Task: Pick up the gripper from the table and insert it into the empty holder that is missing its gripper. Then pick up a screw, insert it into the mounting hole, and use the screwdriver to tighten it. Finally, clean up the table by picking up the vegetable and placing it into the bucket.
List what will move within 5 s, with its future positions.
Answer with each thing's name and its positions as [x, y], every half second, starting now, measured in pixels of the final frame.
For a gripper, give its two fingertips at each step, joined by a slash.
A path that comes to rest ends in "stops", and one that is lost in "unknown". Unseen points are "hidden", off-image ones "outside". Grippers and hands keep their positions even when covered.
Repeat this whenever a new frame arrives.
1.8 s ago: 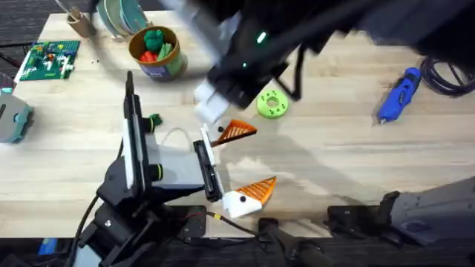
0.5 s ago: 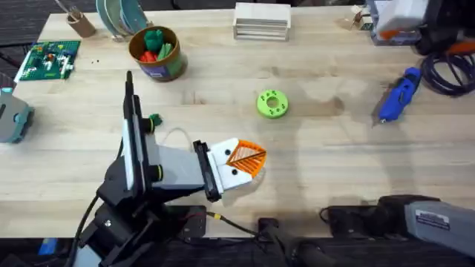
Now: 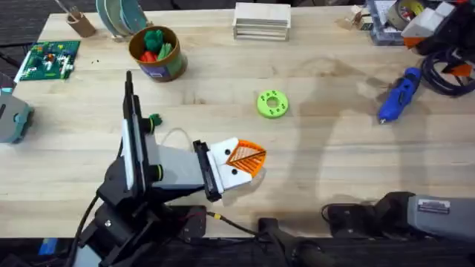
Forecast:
blue electric screwdriver: [400, 95] [400, 95] [400, 95] [400, 95] [400, 95] [401, 96] [401, 96] [400, 95] [402, 90] [421, 58] [428, 49]
right gripper: [405, 47]/[442, 73] [395, 63]/[427, 87] [394, 73]/[422, 96] [391, 77]/[418, 98] [388, 82]/[415, 101] [391, 84]/[411, 101] [395, 85]/[409, 100] [395, 84]/[408, 100] [401, 77]/[413, 94] [427, 34]/[442, 54] [436, 15]/[455, 39]

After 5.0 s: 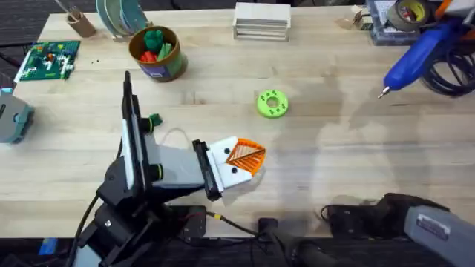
blue electric screwdriver: [428, 49] [413, 67] [358, 48] [311, 46] [269, 48] [250, 64] [241, 70] [237, 72] [236, 75] [234, 77] [254, 65]
right gripper: [436, 15]/[455, 39] [432, 24]/[456, 39] [367, 14]/[397, 6] [309, 28]/[335, 12] [255, 49]/[280, 24] [228, 89]/[256, 50] [221, 90]/[250, 51] [218, 90]/[247, 51] [218, 92]/[246, 53] [215, 93]/[243, 55] [232, 89]/[260, 50]

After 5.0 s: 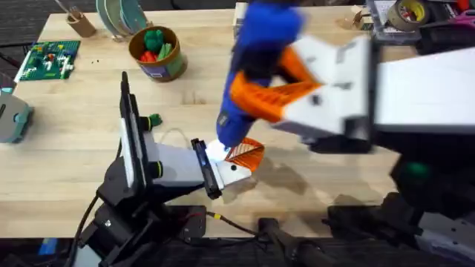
blue electric screwdriver: [254, 65] [281, 48] [297, 39] [305, 54] [309, 67] stops
left gripper: [263, 145]/[264, 148] [263, 145]/[264, 148] [263, 145]/[264, 147] [263, 144]/[264, 146] [263, 143]/[263, 145] [261, 140]/[265, 149] [258, 134]/[268, 155] [235, 121]/[257, 146] [213, 109]/[246, 137] [165, 84]/[215, 116] [120, 69]/[176, 121]
right gripper: [232, 89]/[260, 50] [264, 53]/[280, 28] [284, 41]/[295, 26] [297, 61]/[304, 48] [294, 81]/[303, 48] [290, 78]/[303, 34] [292, 67]/[310, 22] [295, 56]/[324, 17] [298, 45]/[338, 13] [299, 39]/[346, 10] [299, 40]/[345, 12]

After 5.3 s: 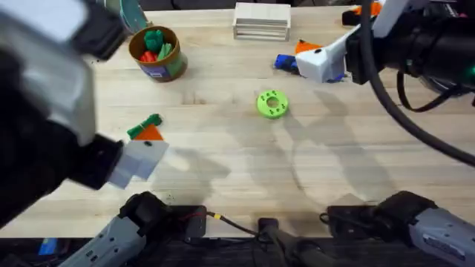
green toy vegetable: [145, 127] hidden [145, 127] [145, 127] [145, 127] [145, 128] [147, 129] [148, 128] hidden hidden [149, 55]
left gripper: [93, 59]/[153, 124] [126, 90]/[171, 136] [128, 98]/[162, 131] [131, 102]/[162, 131] [135, 105]/[162, 132] [141, 111]/[163, 133] [147, 119]/[160, 131] [146, 112]/[151, 118] [136, 85]/[141, 92] [137, 54]/[142, 60] [144, 46]/[157, 54]
right gripper: [299, 40]/[344, 13] [299, 53]/[344, 26] [299, 53]/[344, 26] [299, 53]/[344, 26] [299, 53]/[344, 26] [299, 53]/[344, 26] [299, 53]/[344, 26] [299, 55]/[343, 28] [300, 60]/[343, 33] stops

